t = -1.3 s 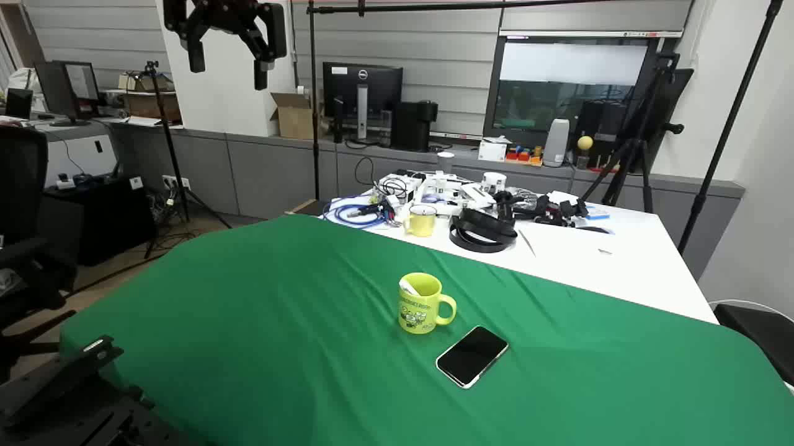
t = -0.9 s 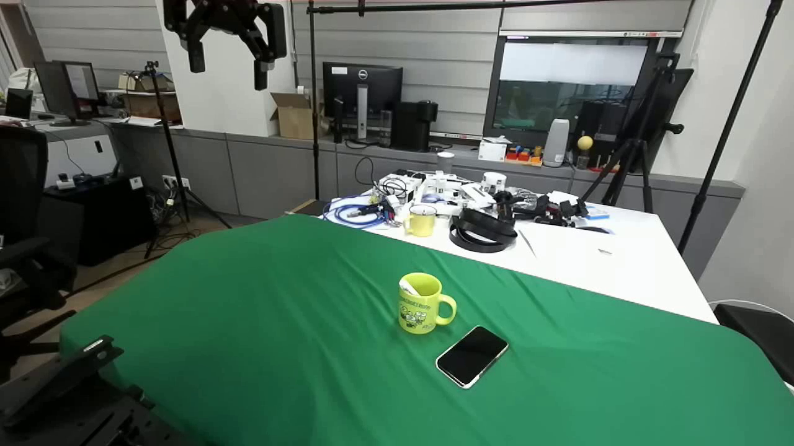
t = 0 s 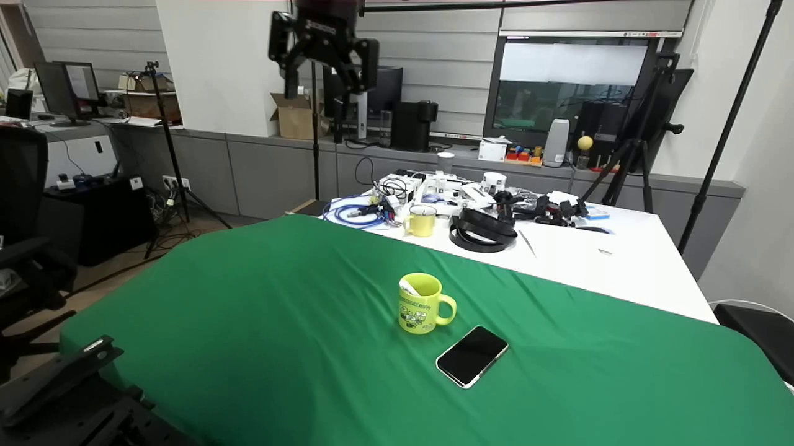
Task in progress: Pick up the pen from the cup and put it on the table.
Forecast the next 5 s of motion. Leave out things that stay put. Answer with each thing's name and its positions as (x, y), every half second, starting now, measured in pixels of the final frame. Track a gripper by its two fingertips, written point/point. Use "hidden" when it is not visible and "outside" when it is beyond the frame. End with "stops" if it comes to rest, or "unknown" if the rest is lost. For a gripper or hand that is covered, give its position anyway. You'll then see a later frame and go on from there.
gripper: (344, 115)/(293, 97) (441, 149)/(399, 123) (466, 150)/(440, 119) (437, 199)/(427, 168) (413, 241)/(410, 209) (405, 271)/(405, 237) (411, 283)/(411, 245) (411, 285)/(411, 246) (410, 287)/(409, 248) (416, 278)/(422, 243) (411, 282)/(423, 253)

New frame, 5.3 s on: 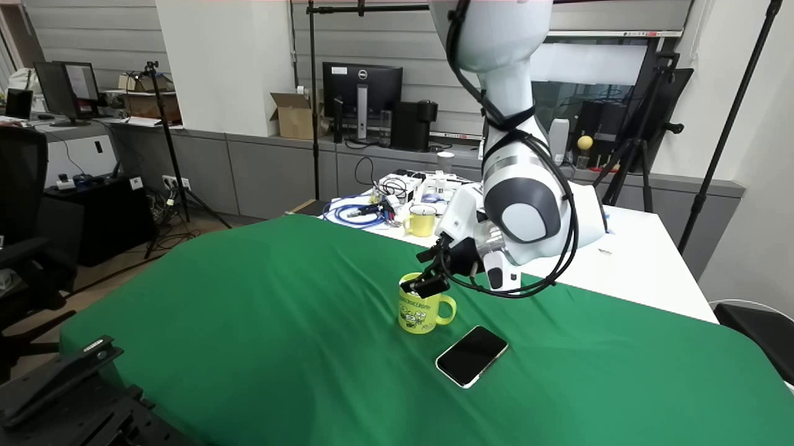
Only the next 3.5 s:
white marker pen with blue cap: (418, 300) (418, 299) (414, 294) (392, 279) (369, 264) (359, 281) (365, 310) (364, 324)
gripper: (405, 288)/(418, 261) (399, 290)/(409, 273) (399, 282)/(402, 277) (392, 267)/(395, 262) (362, 243)/(365, 238) (329, 277)/(329, 270) (345, 315)/(343, 308) (342, 333)/(340, 326)

